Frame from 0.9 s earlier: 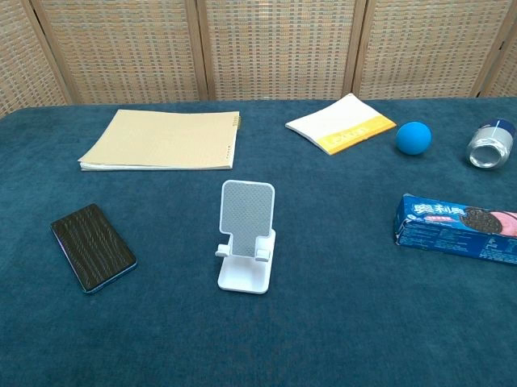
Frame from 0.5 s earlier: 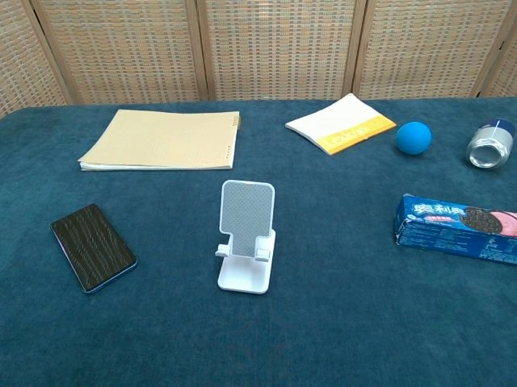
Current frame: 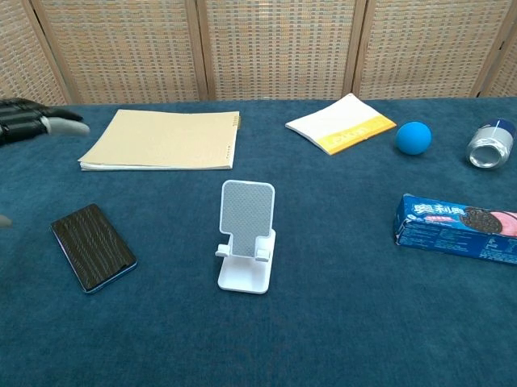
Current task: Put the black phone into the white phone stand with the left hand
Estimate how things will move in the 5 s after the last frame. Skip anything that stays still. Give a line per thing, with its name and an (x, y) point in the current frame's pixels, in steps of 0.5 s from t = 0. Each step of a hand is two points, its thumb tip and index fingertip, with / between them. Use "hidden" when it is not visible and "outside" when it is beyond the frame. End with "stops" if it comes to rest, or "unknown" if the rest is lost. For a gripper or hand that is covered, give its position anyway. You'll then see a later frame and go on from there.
black phone: (94, 248) (94, 248) (94, 248) (94, 248) (94, 248) (93, 248) (84, 244) (90, 187) (164, 120) (214, 138) (239, 169)
silver robot hand: (10, 222)/(74, 115) (48, 260)/(124, 182) (49, 262)/(119, 196) (54, 268)/(114, 204) (60, 273)/(112, 209) (62, 274)/(111, 211) (60, 270)/(105, 206) (71, 213)/(112, 149) (136, 138)/(180, 74) (184, 161)/(241, 107) (210, 197)/(275, 153)

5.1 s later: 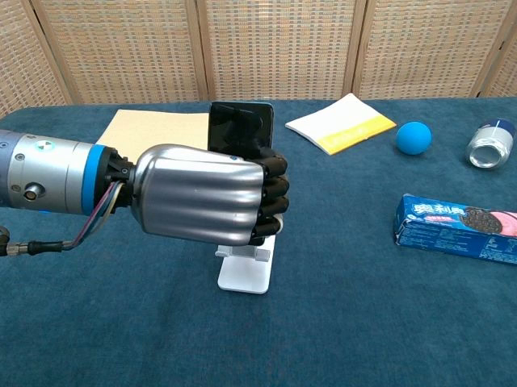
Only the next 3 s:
black phone: (239, 173) (251, 183) (248, 182) (246, 188) stops
silver robot hand: (211, 201)/(275, 158) (222, 210)/(284, 167) (219, 210)/(280, 165) (207, 213)/(310, 179) (171, 169)/(282, 95) (131, 121)/(192, 0) outside

